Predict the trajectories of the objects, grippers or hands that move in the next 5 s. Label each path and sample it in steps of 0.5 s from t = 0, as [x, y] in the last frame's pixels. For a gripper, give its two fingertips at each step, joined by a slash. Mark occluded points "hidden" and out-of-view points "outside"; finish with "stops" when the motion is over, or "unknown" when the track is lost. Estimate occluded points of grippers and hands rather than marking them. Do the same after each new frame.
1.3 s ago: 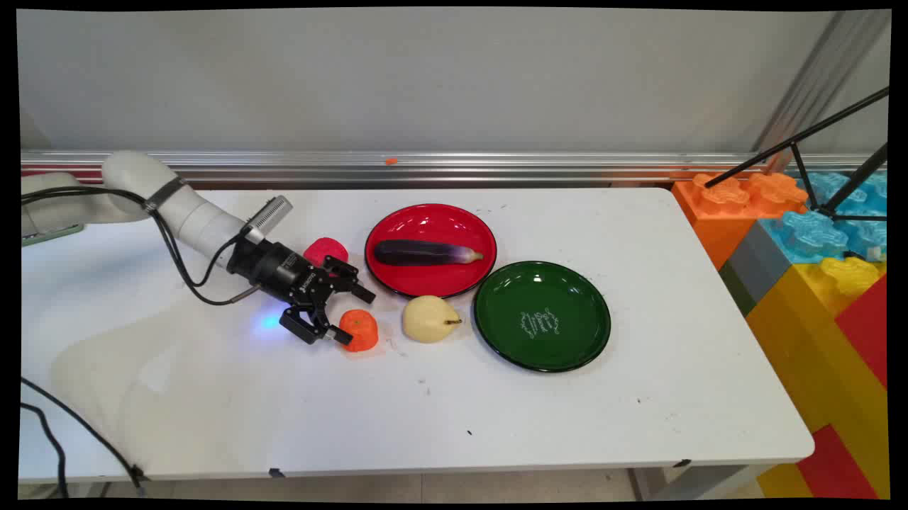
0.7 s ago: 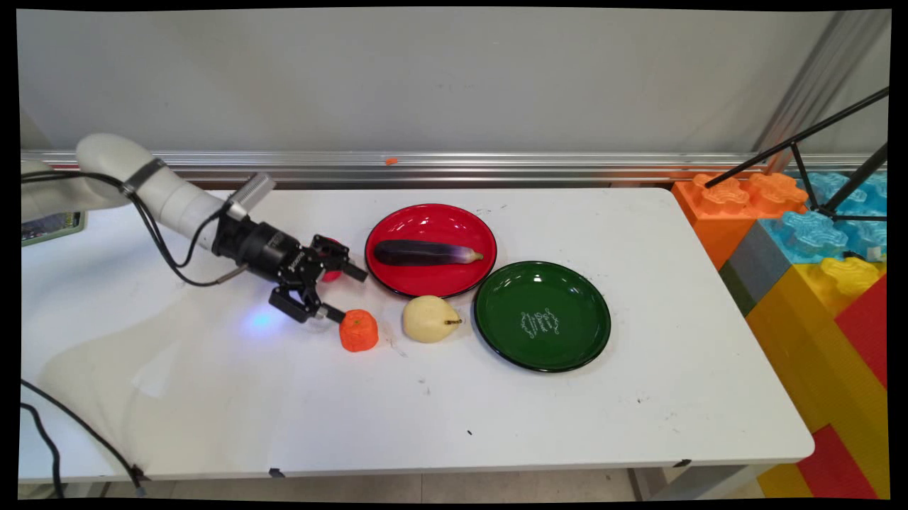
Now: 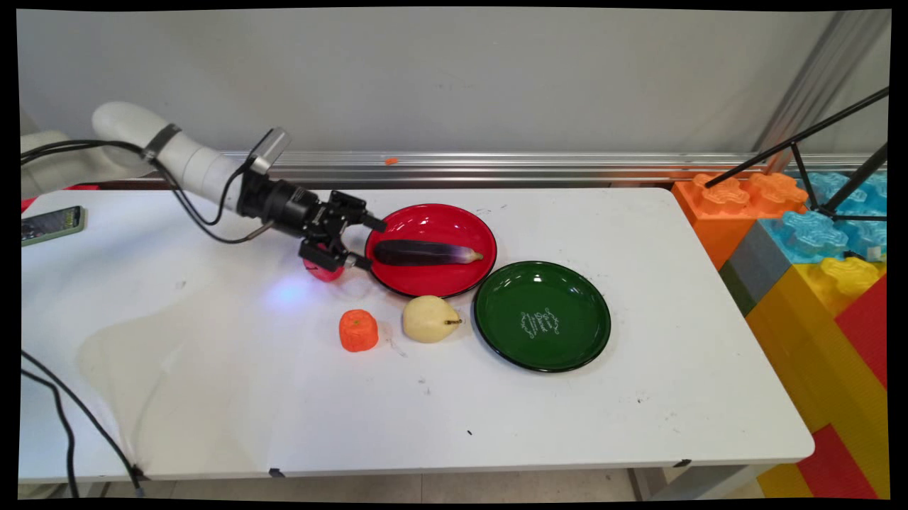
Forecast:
purple eggplant: [424, 254] [424, 254] [424, 254] [425, 253] [427, 252] [430, 245] [435, 231] [434, 226] [417, 241] [380, 282] [344, 330]
black two-finger gripper: [384, 228]/[369, 266] [404, 214]/[384, 250] [424, 218]/[404, 252] [430, 224]/[410, 255] [435, 230]/[416, 258] [436, 233]/[423, 254] [439, 223]/[430, 241] [436, 216]/[426, 235] [416, 231]/[406, 251] [375, 269]/[363, 292] [337, 314]/[323, 339]

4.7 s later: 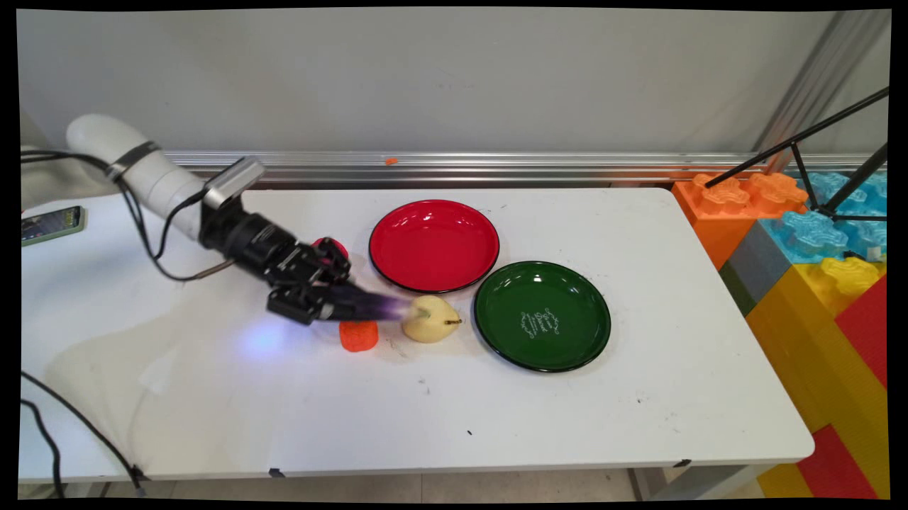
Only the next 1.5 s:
purple eggplant: [359, 305] [336, 347] [338, 366] [345, 381]
black two-finger gripper: [352, 290]/[339, 315] [330, 330]/[316, 356] [338, 350]/[319, 376] [350, 360]/[324, 390]

